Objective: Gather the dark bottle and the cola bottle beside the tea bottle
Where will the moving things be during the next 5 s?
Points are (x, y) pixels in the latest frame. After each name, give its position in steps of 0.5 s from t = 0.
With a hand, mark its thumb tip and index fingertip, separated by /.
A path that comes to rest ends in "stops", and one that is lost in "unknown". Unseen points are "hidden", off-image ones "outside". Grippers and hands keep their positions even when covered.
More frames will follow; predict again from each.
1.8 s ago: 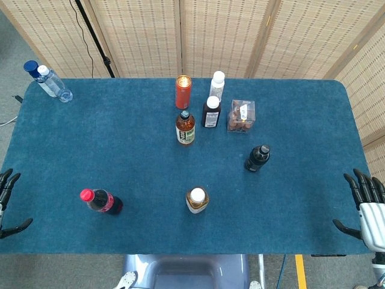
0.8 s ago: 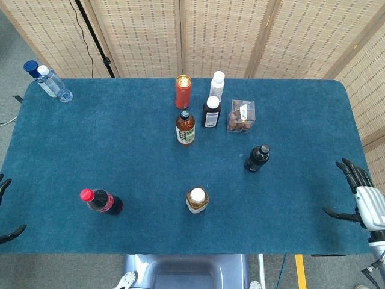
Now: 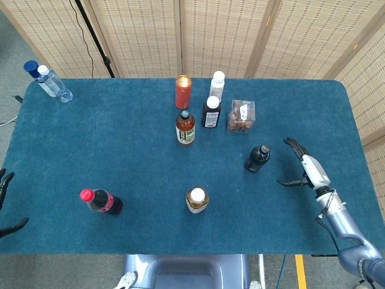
dark bottle with black cap: (257, 158) (257, 158) (256, 157) (256, 157) (263, 164) (258, 182) (242, 196) (226, 200) (218, 199) (216, 196) (215, 193)
left robot hand: (28, 218)/(14, 173) (30, 216)/(16, 170) (29, 214)/(14, 169) (28, 213)/(12, 169) (28, 214)/(12, 169) (26, 218)/(10, 171) (25, 218)/(9, 172) (24, 218)/(8, 171) (22, 218)/(4, 171) stops
right robot hand: (277, 181)/(284, 141) (268, 173)/(277, 134) (257, 168)/(262, 137) (251, 168)/(255, 145) (255, 173)/(260, 152) (253, 192)/(255, 171) (239, 207)/(237, 185) (223, 211)/(220, 190) (217, 211)/(212, 188) (218, 208)/(211, 182) (222, 206)/(212, 176)

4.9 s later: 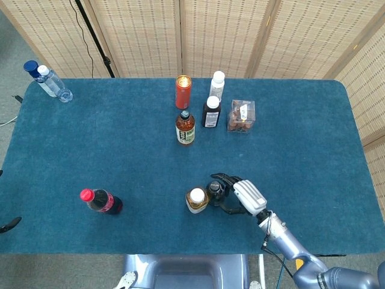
cola bottle with red cap: (102, 201) (102, 201) (102, 201) (102, 201) (102, 201) (104, 201) (107, 200) (140, 202) (160, 203) (167, 202) (169, 201)
left robot hand: (21, 217)/(2, 171) (20, 217)/(2, 171) (40, 215)/(29, 168) (74, 219)/(74, 172) (96, 218)/(94, 178) (109, 214)/(108, 183) (117, 211)/(121, 189) (147, 214)/(153, 192) (168, 215)/(172, 194) (175, 213)/(179, 192) (172, 212)/(177, 185)
right robot hand: (220, 205)/(211, 176) (227, 212)/(218, 179) (266, 214)/(263, 170) (304, 213)/(310, 169) (309, 212)/(316, 168) (310, 211)/(318, 167) stops

